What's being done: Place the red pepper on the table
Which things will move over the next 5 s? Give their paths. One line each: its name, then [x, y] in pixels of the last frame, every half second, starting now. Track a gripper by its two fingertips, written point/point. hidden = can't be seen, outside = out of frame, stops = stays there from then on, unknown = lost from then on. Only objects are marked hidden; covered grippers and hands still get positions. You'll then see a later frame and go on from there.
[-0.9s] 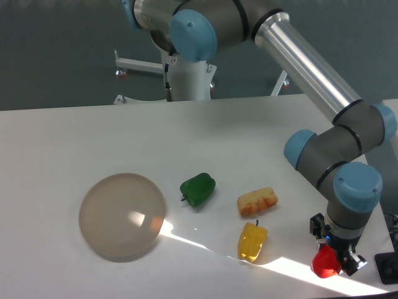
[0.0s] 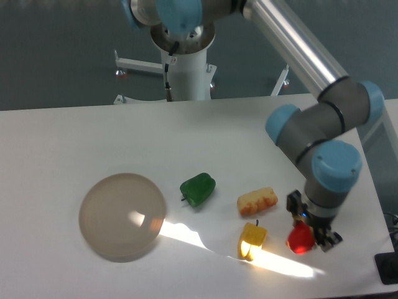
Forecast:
red pepper: [301, 239] [277, 196] [259, 162] [254, 156] [251, 160] [247, 164] [244, 166] [242, 167] [240, 168] stops
gripper: [314, 243]/[304, 231] [283, 198]/[274, 186] [272, 161]/[264, 150] [260, 157]/[252, 147] [261, 165]/[254, 154] [255, 168]/[248, 157] [252, 170]/[245, 159] [249, 171]/[242, 160] stops

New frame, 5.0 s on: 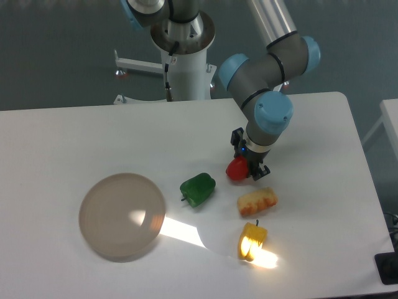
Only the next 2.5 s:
gripper: [247, 172]/[240, 160] [247, 173]/[239, 160] [247, 173]/[238, 160] [248, 175]/[238, 158] [257, 177]/[240, 152] [288, 177]/[267, 152]

